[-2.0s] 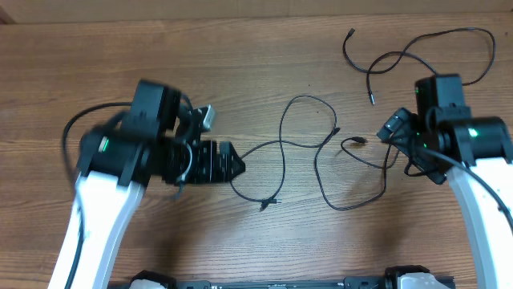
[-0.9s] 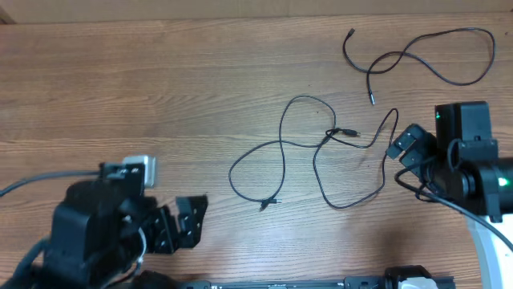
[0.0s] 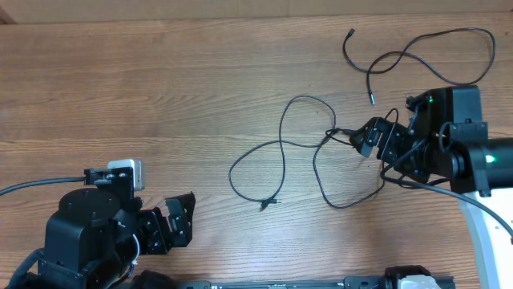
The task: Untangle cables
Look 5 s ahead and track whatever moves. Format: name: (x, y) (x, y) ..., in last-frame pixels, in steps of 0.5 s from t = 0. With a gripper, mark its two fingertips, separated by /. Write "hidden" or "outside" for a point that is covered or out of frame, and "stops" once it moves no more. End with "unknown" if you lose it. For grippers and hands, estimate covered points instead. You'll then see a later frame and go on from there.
black USB cable: (358, 157) (358, 157) (358, 157) (358, 157) (358, 157) (358, 157) (359, 157) (360, 156) (365, 151) (375, 137) (384, 146)
robot's right gripper: (355, 140)/(392, 157) (347, 140)/(385, 154) (327, 151)/(362, 159) (314, 154)/(335, 156) (316, 154)/(327, 156) (315, 167)/(326, 168) (310, 169)/(319, 169) (321, 173)/(321, 173) (316, 138)/(316, 138) (349, 120)/(349, 120) (420, 117)/(420, 117)

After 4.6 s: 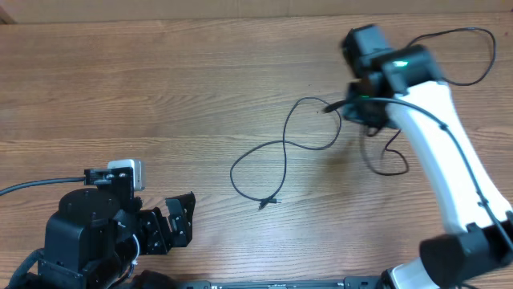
black USB cable: (377, 135) (385, 149) (394, 164) (402, 178) (402, 180) (402, 181) (401, 181) (400, 183) (424, 173) (448, 163) (438, 157)
robot's right gripper: (368, 118)/(368, 118) (425, 117)/(425, 117) (398, 98)/(441, 121) (382, 120)/(421, 139) (379, 129)/(414, 148) (376, 149)/(403, 165) (385, 164)/(385, 164) (401, 132)/(401, 132) (453, 103)/(453, 103) (494, 112)/(494, 112) (478, 115)/(480, 120)

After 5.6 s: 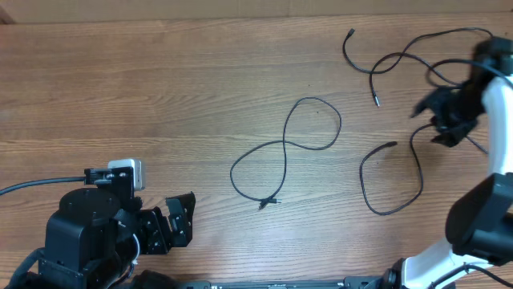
black USB cable: (434, 157) (434, 157) (434, 155) (433, 147) (436, 131) (437, 127) (438, 134) (436, 142) stops
robot's right gripper: (412, 119)/(432, 139) (360, 146)/(382, 160) (363, 166)/(370, 172) (379, 127)/(379, 127) (393, 86)/(393, 86) (403, 99)/(403, 99) (404, 116)/(405, 116) (387, 116)/(411, 138) (406, 104)/(438, 128) (403, 134)/(429, 159) (403, 159)/(412, 168)

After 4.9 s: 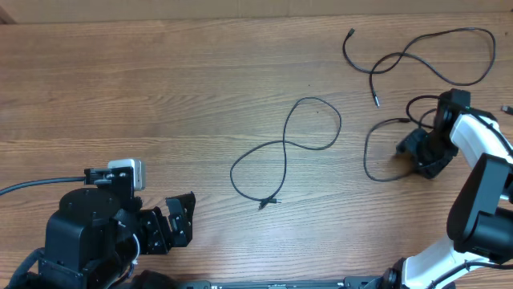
black USB cable: (434, 141) (431, 132) (426, 124) stops
robot's right gripper: (400, 156)/(416, 170) (402, 158)/(402, 158) (395, 131)/(395, 131) (375, 117)/(394, 135) (427, 88)/(445, 108) (499, 54)/outside (505, 106)/outside (499, 127)/(511, 149) (496, 136)/(511, 158) (500, 138)/(510, 153) (501, 142)/(502, 144)

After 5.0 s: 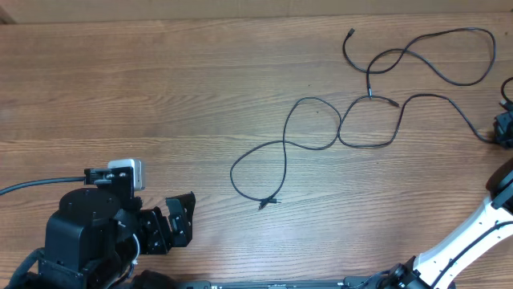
robot's right gripper: (501, 142)/(502, 144) outside outside outside (509, 137)/outside (510, 145)/(510, 145) (511, 113)/(511, 113) (475, 80)/(475, 81) (427, 87)/(442, 102) (387, 125)/(405, 136) (389, 137)/(394, 140)

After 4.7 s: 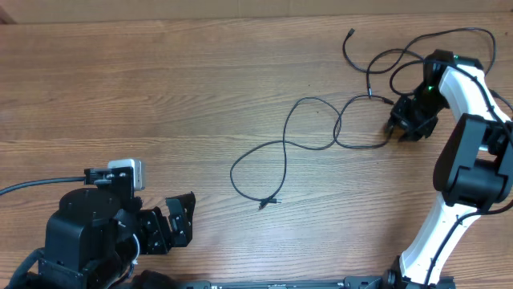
black USB cable: (421, 117) (422, 118) (422, 118) (422, 118) (422, 118) (423, 118) (427, 117) (433, 115) (436, 116) (431, 120) (431, 120)
robot's right gripper: (388, 131)/(399, 139) (391, 137)/(393, 139) (392, 121)/(410, 137) (375, 66)/(397, 91) (350, 83)/(370, 102) (351, 102)/(362, 111) (362, 108)/(362, 108) (398, 87)/(398, 87) (402, 98)/(403, 100) (382, 99)/(393, 116) (407, 107)/(436, 133)

